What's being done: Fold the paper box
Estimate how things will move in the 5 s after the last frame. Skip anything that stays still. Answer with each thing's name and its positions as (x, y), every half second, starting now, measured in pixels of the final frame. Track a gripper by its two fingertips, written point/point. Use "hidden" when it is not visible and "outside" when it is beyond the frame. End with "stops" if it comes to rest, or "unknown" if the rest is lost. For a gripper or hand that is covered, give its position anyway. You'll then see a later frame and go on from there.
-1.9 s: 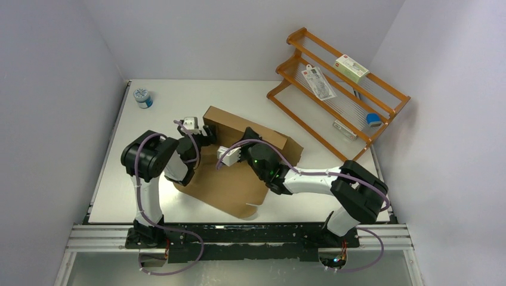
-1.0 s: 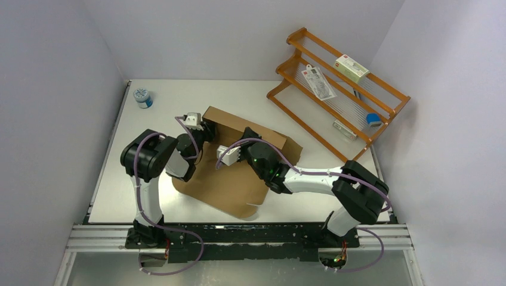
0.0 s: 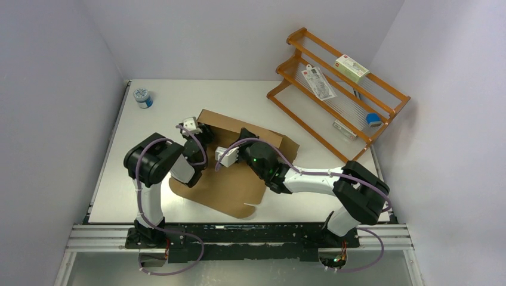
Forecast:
brown cardboard box: (232, 164) (231, 164) (232, 166) (233, 167) (234, 168) (240, 174) (242, 176) (241, 176) (238, 174) (236, 169) (237, 163)
robot's left gripper: (197, 123)/(207, 120) (190, 126)/(204, 121) (184, 132)/(202, 128) (176, 131)/(196, 128) (174, 118)/(196, 114) (182, 114)/(203, 111) (198, 106)/(217, 106) (220, 108)/(235, 109) (225, 112)/(238, 113) (201, 117)/(218, 115) (189, 120)/(209, 117)
robot's right gripper: (242, 129)/(242, 129) (240, 129)/(240, 129) (241, 129)/(241, 128) (243, 130)/(244, 127) (246, 133)/(250, 122) (247, 139)/(258, 125) (254, 140)/(268, 128) (275, 155)/(292, 152) (268, 155)/(285, 153) (251, 134)/(267, 129) (255, 128)/(271, 123)

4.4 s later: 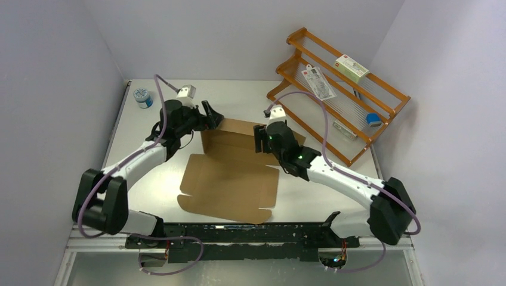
robot's left gripper: (208, 117)/(224, 117) (190, 119)/(210, 116) (188, 119)/(208, 116) (190, 118)/(210, 115) stops
robot's right gripper: (255, 138)/(271, 134) (254, 126)/(270, 121) (270, 132)/(287, 131) (268, 141)/(280, 143) (263, 142)/(270, 143) (253, 143)/(257, 142) (253, 144)/(262, 140) (265, 133)/(279, 128) (267, 121)/(282, 112) (266, 122)/(276, 111) (266, 126)/(268, 124)

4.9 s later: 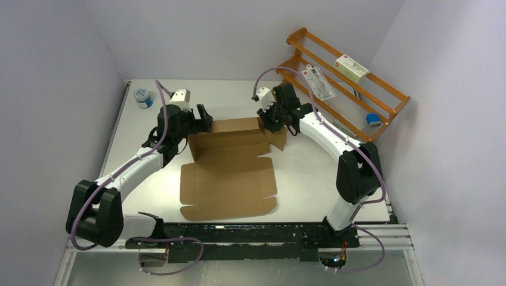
brown cardboard box: (230, 168) (229, 167) (228, 168) (226, 171) (224, 171) (219, 170) (216, 152) (214, 143) (212, 144) stops
robot's left gripper: (192, 118)/(212, 118) (193, 117)/(212, 116) (194, 116)/(213, 116) (194, 119)/(213, 120) (193, 118)/(212, 119) (187, 116)/(207, 116) (188, 124)/(209, 125) (219, 149)/(236, 160) (239, 150)/(255, 164) (242, 146)/(258, 158) (241, 145)/(255, 154)
robot's right gripper: (266, 127)/(269, 123) (264, 125)/(266, 124) (265, 129)/(267, 128) (266, 137)/(272, 133) (268, 138)/(271, 136) (266, 138)/(268, 136) (264, 136)/(266, 135) (262, 137)/(264, 135) (259, 138)/(262, 137) stops

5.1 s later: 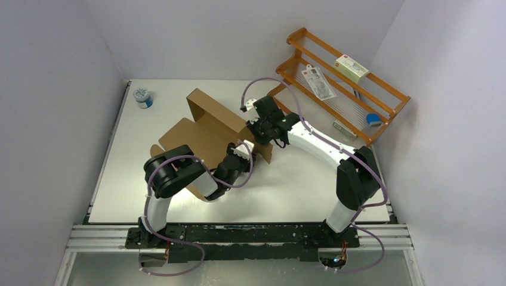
brown cardboard box: (210, 144) (201, 143) (199, 143) (199, 142) (198, 141) (198, 140) (200, 143) (207, 160) (213, 172) (210, 172) (207, 173)
robot's left gripper: (241, 147)/(254, 154) (231, 142)/(242, 145) (228, 144)/(245, 150) (228, 144)/(243, 149) (221, 139)/(233, 141) (215, 140)/(231, 142) (213, 144)/(226, 144) (228, 156)/(237, 157) (228, 160)/(244, 163) (227, 156)/(247, 161) (233, 149)/(253, 154)

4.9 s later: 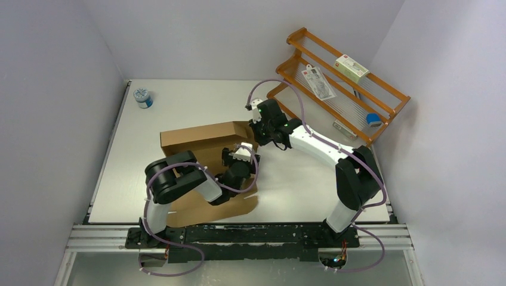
brown cardboard box: (208, 173) (205, 171) (199, 154) (195, 145) (194, 142) (187, 143) (179, 138) (180, 129) (186, 129) (204, 159) (209, 161)
robot's left gripper: (234, 149)/(254, 154) (227, 150)/(243, 151) (219, 150)/(232, 148) (219, 147)/(230, 145) (223, 147)/(230, 145) (226, 147)/(233, 146) (218, 152)/(228, 151) (190, 145)/(201, 142) (201, 149)/(208, 147) (227, 161)/(234, 160) (231, 160)/(238, 159)
robot's right gripper: (255, 140)/(256, 139) (255, 140)/(256, 139) (254, 140)/(255, 140) (252, 142)/(253, 141) (244, 145)/(245, 144) (237, 143)/(238, 143) (235, 141)/(236, 141) (236, 141)/(237, 141) (237, 139)/(238, 139) (247, 131)/(248, 131) (243, 137)/(244, 136)

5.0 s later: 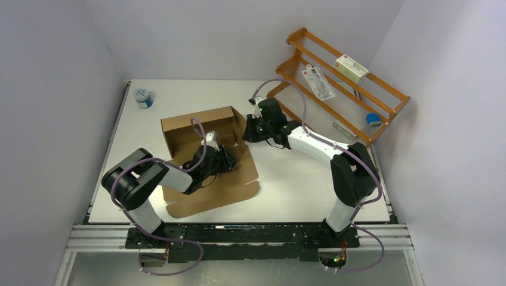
brown cardboard box: (210, 161) (207, 162) (205, 164) (196, 163) (188, 161) (183, 158) (185, 158) (192, 159) (197, 159) (197, 160) (193, 164)
robot's left gripper: (231, 160)/(238, 159) (231, 161)/(237, 160) (228, 161)/(234, 161) (221, 154)/(231, 154) (190, 110)/(205, 107) (132, 111)/(151, 100) (148, 113)/(163, 104) (156, 116)/(169, 108) (160, 116)/(172, 109) stops
robot's right gripper: (243, 138)/(244, 137) (240, 142)/(241, 141) (235, 145)/(239, 142) (238, 139)/(239, 139) (239, 139)/(239, 138) (238, 139)/(239, 139) (237, 140)/(238, 139) (233, 145)/(236, 142) (235, 144)/(240, 138) (261, 119)/(268, 112) (240, 135)/(245, 125)

